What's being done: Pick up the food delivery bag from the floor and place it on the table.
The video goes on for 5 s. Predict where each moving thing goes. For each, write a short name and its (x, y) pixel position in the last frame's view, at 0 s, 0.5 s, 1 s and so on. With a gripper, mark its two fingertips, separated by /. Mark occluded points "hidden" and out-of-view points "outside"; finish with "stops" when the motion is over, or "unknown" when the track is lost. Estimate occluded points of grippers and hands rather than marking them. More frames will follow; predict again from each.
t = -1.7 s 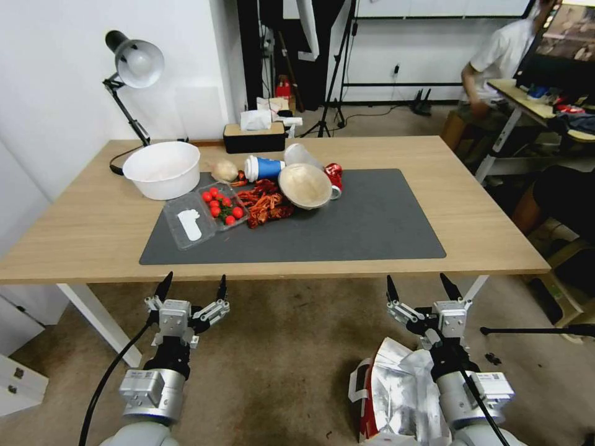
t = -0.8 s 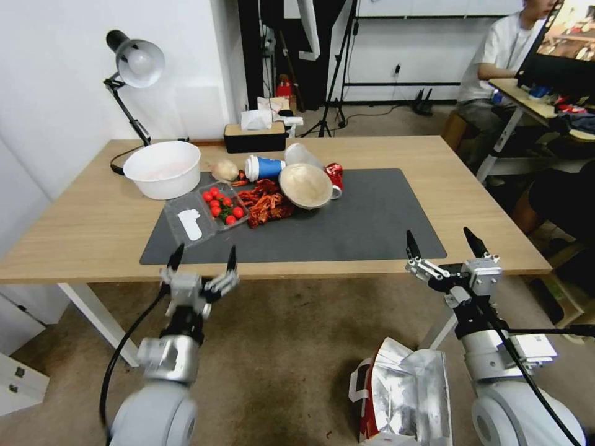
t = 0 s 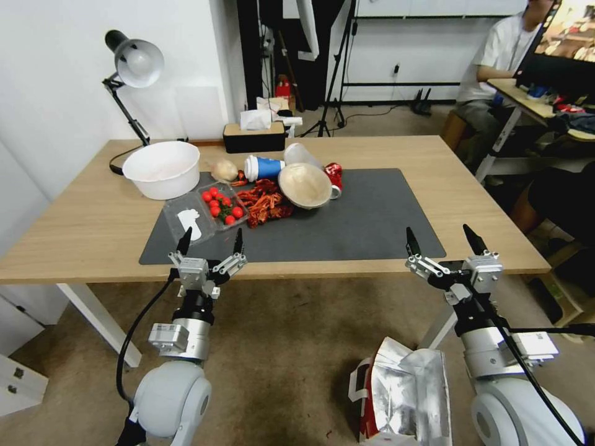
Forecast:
red and white delivery bag: (403, 398) (405, 397) (407, 395) (409, 393) (411, 391) (414, 389) (416, 387) (418, 385) (419, 384) (421, 382) (423, 380)
robot's left gripper: (193, 228)/(241, 229) (187, 228)/(236, 229) (185, 233)/(235, 235) (184, 238)/(233, 240) (182, 242)/(232, 244) (179, 244)/(229, 245) (179, 247)/(229, 247) (181, 247)/(231, 248) (185, 249)/(234, 251) (188, 249)/(237, 252) (190, 250)/(238, 253)
robot's right gripper: (465, 226)/(410, 229) (463, 227)/(409, 230) (464, 228)/(410, 230) (457, 232)/(404, 235) (455, 235)/(403, 237) (455, 237)/(403, 239) (454, 237)/(402, 240) (461, 239)/(408, 241) (460, 242)/(409, 244) stops

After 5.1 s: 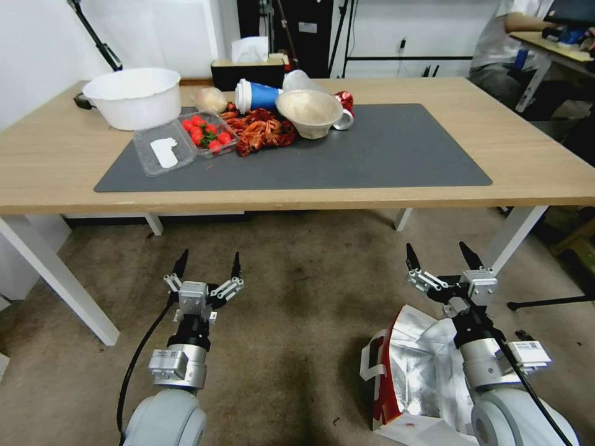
red and white delivery bag: (424, 379) (426, 377) (428, 375) (431, 373) (434, 370) (437, 367) (442, 364) (444, 363) stops
robot's right gripper: (461, 243)/(410, 245) (460, 244)/(409, 245) (461, 243)/(410, 244) (465, 241)/(414, 242) (466, 245)/(415, 245) (465, 246)/(415, 246) (467, 247)/(416, 247) (466, 247)/(415, 248) (481, 251)/(429, 251) (507, 274)/(454, 275) (521, 291)/(468, 291)

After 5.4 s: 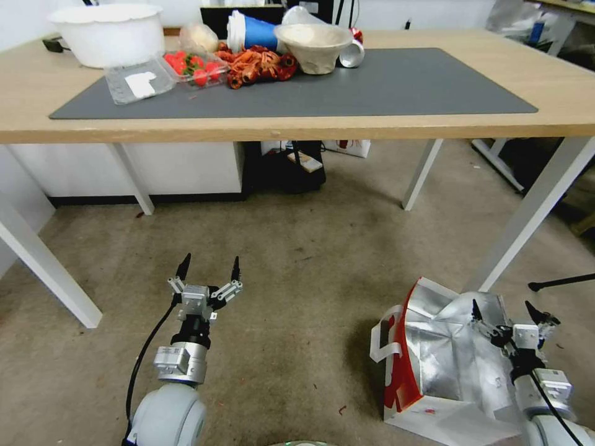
red and white delivery bag: (446, 361) (446, 361) (446, 361) (446, 361) (446, 361) (443, 358) (441, 351) (439, 342) (425, 331) (412, 328) (400, 337)
robot's left gripper: (192, 254)/(238, 257) (192, 255)/(239, 258) (192, 255)/(238, 259) (192, 256)/(238, 259) (191, 256)/(238, 259) (190, 252)/(237, 255) (181, 251)/(229, 252) (171, 250)/(220, 250) (182, 242)/(228, 245) (180, 238)/(228, 242) (173, 238)/(223, 241)
robot's right gripper: (526, 302)/(475, 300) (523, 305)/(474, 302) (516, 308)/(476, 306) (501, 307)/(485, 306) (493, 309)/(493, 309) (488, 304)/(487, 304) (476, 274)/(476, 274) (469, 248)/(469, 248) (450, 227)/(449, 227) (426, 218)/(426, 218) (421, 231)/(421, 232)

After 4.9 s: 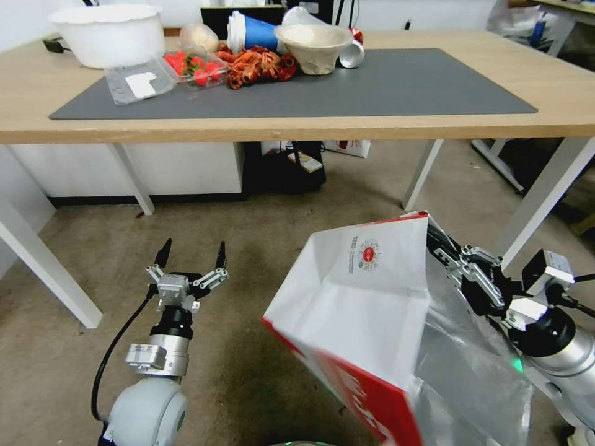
red and white delivery bag: (402, 334) (394, 348) (396, 351) stops
robot's left gripper: (174, 238)/(223, 241) (176, 243)/(225, 247) (174, 245)/(224, 249) (170, 246)/(221, 249) (167, 249)/(219, 253) (163, 249)/(216, 253) (160, 248)/(213, 251) stops
robot's right gripper: (421, 228)/(421, 228) (421, 244)/(421, 244) (421, 248)/(421, 249) (423, 254)/(423, 254) (425, 249)/(425, 250) stops

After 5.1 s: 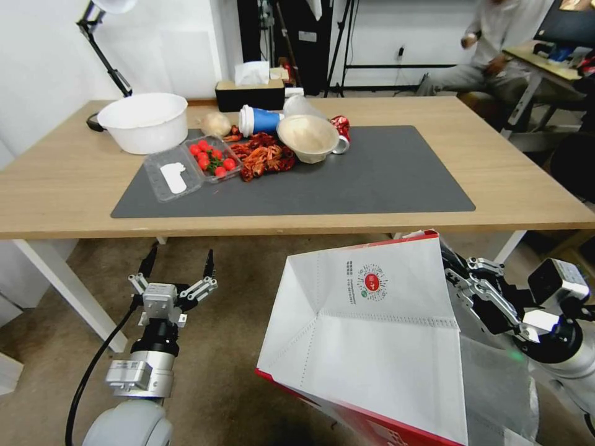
red and white delivery bag: (400, 352) (398, 353) (396, 355) (395, 355) (396, 354) (395, 355) (391, 345) (391, 307) (408, 262) (433, 223) (459, 185)
robot's left gripper: (158, 247)/(212, 250) (159, 246)/(213, 249) (160, 245)/(214, 249) (161, 245)/(215, 249) (161, 246)/(215, 249) (160, 245)/(214, 248) (161, 245)/(215, 250) (161, 247)/(215, 251) (164, 249)/(218, 253) (168, 249)/(222, 254) (173, 251)/(226, 257)
robot's right gripper: (426, 248)/(426, 248) (429, 250)/(429, 250) (426, 251)/(426, 251) (423, 252)/(423, 252) (423, 252)/(423, 252) (423, 253)/(423, 253) (423, 241)/(423, 241) (445, 186)/(445, 186) (501, 93)/(501, 94) (555, 41)/(555, 41) outside

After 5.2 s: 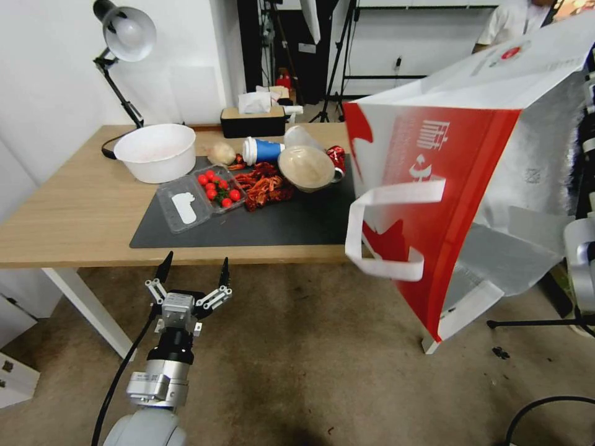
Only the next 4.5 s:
red and white delivery bag: (470, 169) (464, 164) (458, 159) (453, 153) (447, 156) (441, 158) stops
robot's left gripper: (175, 252)/(228, 258) (175, 252)/(228, 258) (179, 251)/(232, 259) (181, 252)/(233, 260) (186, 253)/(238, 261) (183, 252)/(235, 259) (181, 251)/(233, 257) (181, 252)/(233, 258) (188, 257)/(238, 264) (189, 261)/(239, 268)
robot's right gripper: outside outside outside/(594, 74) (555, 71)/(546, 62) (554, 80)/(525, 67) (538, 99)/(499, 95) (512, 131)/(466, 137) (488, 177)/(439, 189) (479, 240)/(430, 247) (488, 267)/(437, 267)

